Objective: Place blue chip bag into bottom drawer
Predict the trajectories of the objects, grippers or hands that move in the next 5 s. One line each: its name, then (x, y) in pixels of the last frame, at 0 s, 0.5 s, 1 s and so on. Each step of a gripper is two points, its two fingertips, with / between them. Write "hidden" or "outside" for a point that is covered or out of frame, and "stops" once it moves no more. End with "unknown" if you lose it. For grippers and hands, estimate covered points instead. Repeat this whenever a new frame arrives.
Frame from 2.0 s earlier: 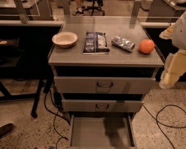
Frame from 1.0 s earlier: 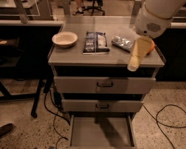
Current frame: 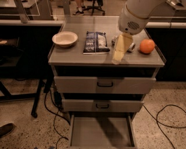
robot gripper with yellow fingers: (116, 62)/(119, 28) (106, 56)/(109, 26) (102, 53)/(105, 25) (101, 51)/(103, 24) (97, 47)/(99, 23) (95, 45)/(96, 22) (92, 44)/(94, 22) (93, 46)/(95, 25) (96, 48)/(98, 28) (96, 50)/(98, 31) (96, 52)/(98, 33)

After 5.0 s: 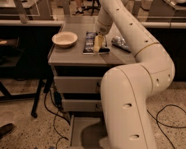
blue chip bag: (96, 43) (96, 42) (96, 42) (95, 38) (94, 32) (94, 28) (95, 30) (101, 33) (103, 42) (105, 52) (108, 62)
robot gripper with yellow fingers: (96, 52)/(98, 33) (96, 50)/(97, 38) (95, 47)/(96, 42) (95, 42)/(96, 39) (95, 36)/(95, 33) (95, 32)/(96, 30) (96, 33)/(97, 31) (101, 37)/(102, 34) (103, 46)/(103, 43) (105, 55)/(105, 52) (107, 65)/(108, 62)

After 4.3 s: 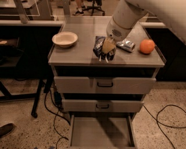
blue chip bag: (104, 49) (107, 58) (110, 68) (112, 74) (113, 73) (115, 78) (119, 103) (120, 107) (119, 110) (118, 117) (117, 125)
robot gripper with yellow fingers: (104, 52)/(104, 49) (106, 61)/(107, 59) (109, 71)/(109, 68) (111, 77)/(111, 74) (112, 76)/(112, 73) (113, 81)/(113, 78) (118, 106)/(118, 103) (119, 109)/(119, 107) (118, 112)/(118, 109) (117, 119)/(116, 117) (115, 126)/(115, 124)

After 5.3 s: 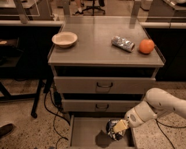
blue chip bag: (116, 130) (116, 130) (116, 130) (115, 130) (112, 133) (109, 135) (105, 135) (102, 133) (101, 132) (100, 132) (99, 133)
robot gripper with yellow fingers: (115, 131)/(114, 128) (115, 131)/(114, 128) (115, 130)/(115, 128) (114, 131)/(114, 129) (112, 133)/(111, 131) (109, 134)/(109, 132) (106, 134)/(106, 132) (103, 133)/(103, 131) (102, 132)/(102, 130) (101, 132)/(101, 130) (99, 132)/(99, 130)

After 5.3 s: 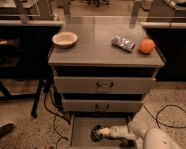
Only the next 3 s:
blue chip bag: (98, 133) (99, 134) (101, 135) (103, 134) stops
robot gripper with yellow fingers: (99, 132)/(99, 131) (99, 133)/(100, 131) (101, 134)/(101, 132) (104, 133)/(104, 131) (105, 132)/(106, 130) (104, 131)/(105, 132) (103, 131)/(104, 133)

